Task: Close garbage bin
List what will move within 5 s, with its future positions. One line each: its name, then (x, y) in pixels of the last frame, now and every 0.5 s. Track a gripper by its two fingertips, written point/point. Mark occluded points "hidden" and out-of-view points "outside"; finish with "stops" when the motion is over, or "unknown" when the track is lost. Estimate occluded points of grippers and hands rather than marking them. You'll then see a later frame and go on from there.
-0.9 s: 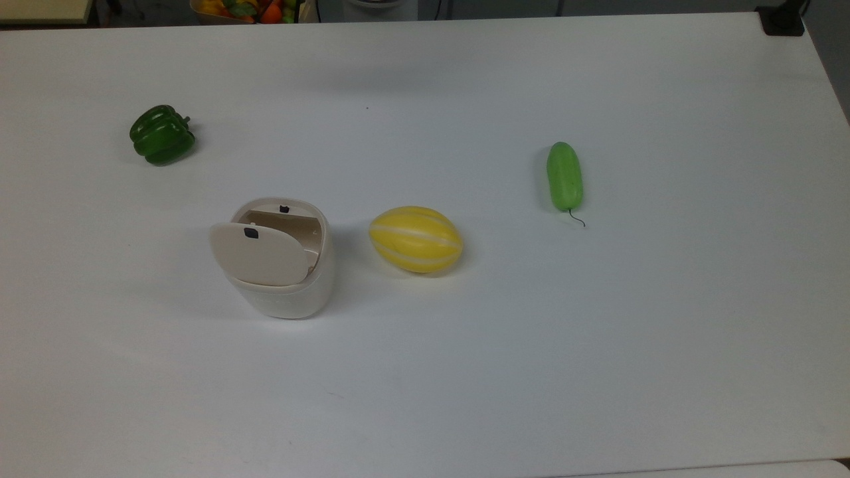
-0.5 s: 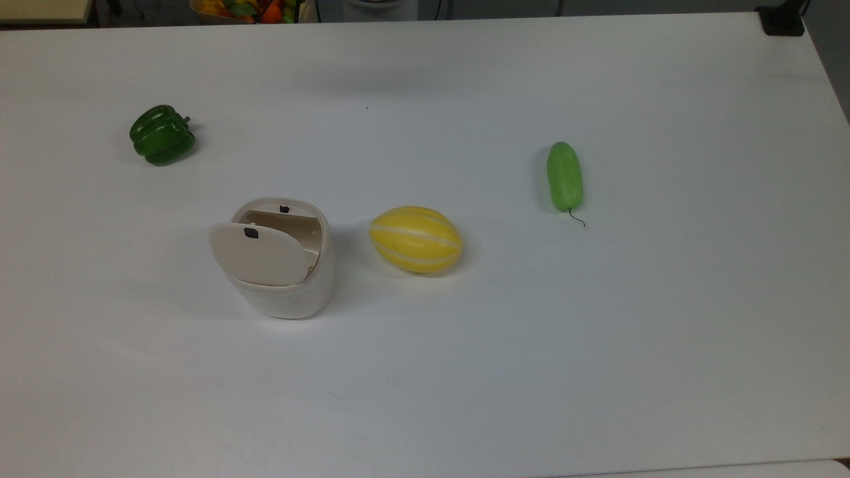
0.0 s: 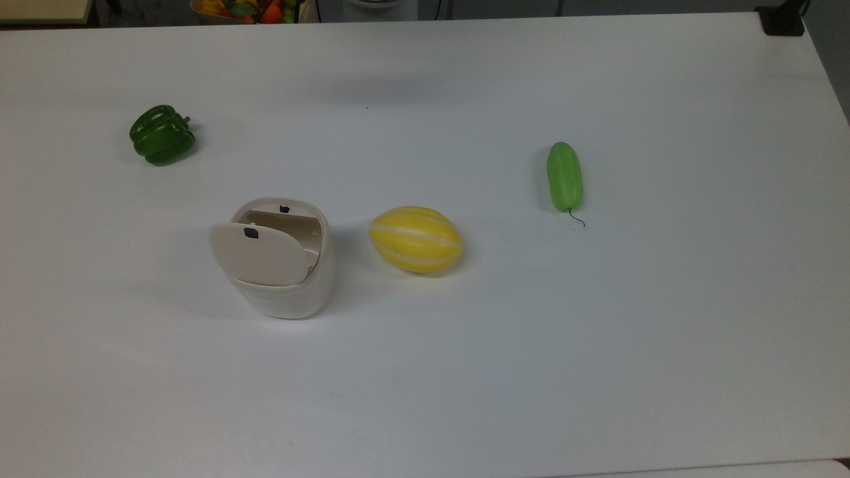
white garbage bin lid: (260, 255) (260, 255) (260, 255) (260, 255) (260, 255) (260, 255) (260, 255) (267, 247) (273, 242) stops
gripper: outside (241, 40)/(267, 41) (224, 72)/(233, 73) (176, 111)/(183, 112) (145, 156)/(152, 157) (209, 231)/(215, 233) (237, 247)/(240, 248) (258, 231)/(259, 231) (276, 225)/(277, 226) stops

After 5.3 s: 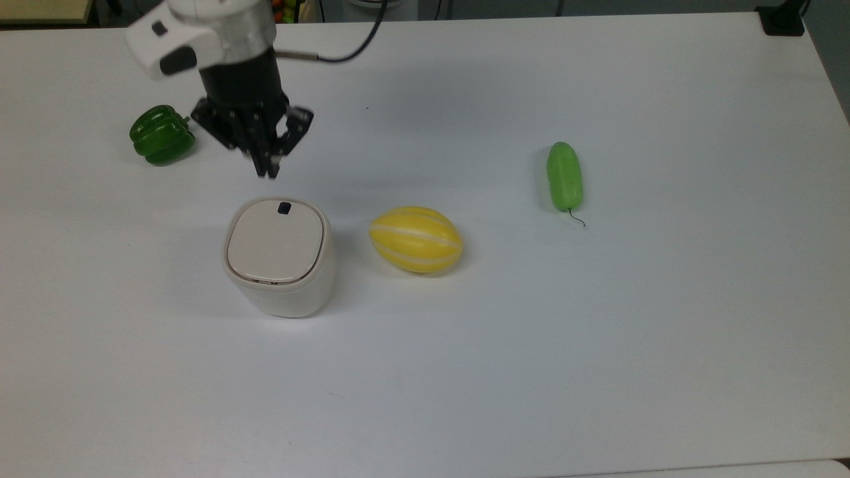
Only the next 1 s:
gripper: (266, 174)/(273, 175) (263, 62)/(295, 65) (243, 7)/(312, 14)

